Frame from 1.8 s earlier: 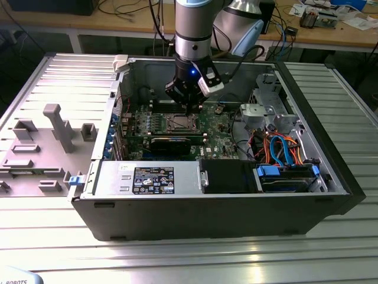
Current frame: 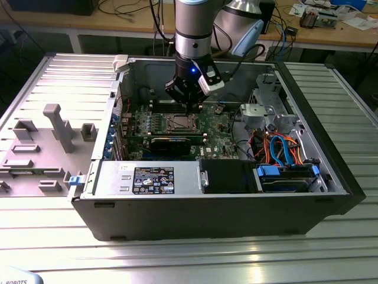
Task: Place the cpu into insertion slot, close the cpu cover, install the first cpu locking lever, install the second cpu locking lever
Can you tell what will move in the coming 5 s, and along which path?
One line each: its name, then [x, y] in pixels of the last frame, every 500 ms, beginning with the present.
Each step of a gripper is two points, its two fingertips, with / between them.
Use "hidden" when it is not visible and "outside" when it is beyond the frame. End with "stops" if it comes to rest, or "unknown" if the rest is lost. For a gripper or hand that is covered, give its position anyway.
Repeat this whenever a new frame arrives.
gripper: [189, 113]/[189, 113] [189, 113]/[189, 113] [189, 113]/[189, 113] [190, 114]/[189, 114] [190, 115]/[189, 115] [190, 116]/[190, 116] [190, 116]/[190, 116] [190, 116]/[190, 116] [190, 117]/[190, 117] [190, 119]/[190, 119] [190, 120]/[189, 120]

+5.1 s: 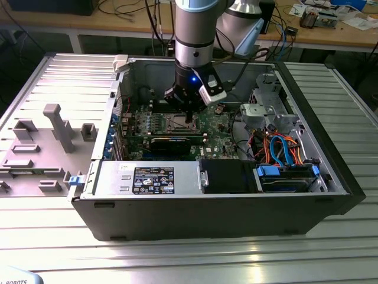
gripper: [189, 121]/[189, 121] [189, 124]/[189, 124] [185, 124]/[185, 124] stops

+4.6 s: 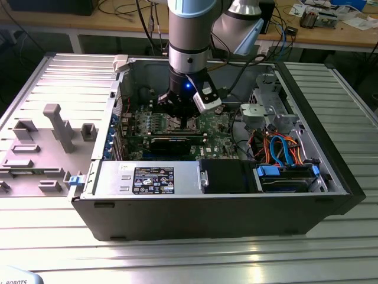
gripper: [184, 126]/[184, 126] [184, 126]/[184, 126] [184, 126]/[184, 126] [183, 123]/[183, 123] [183, 124]/[183, 124] [181, 124]/[181, 124] [179, 127]/[178, 127] [176, 128]/[176, 128] [173, 129]/[173, 129] [170, 132]/[170, 132] [169, 132]/[169, 132]

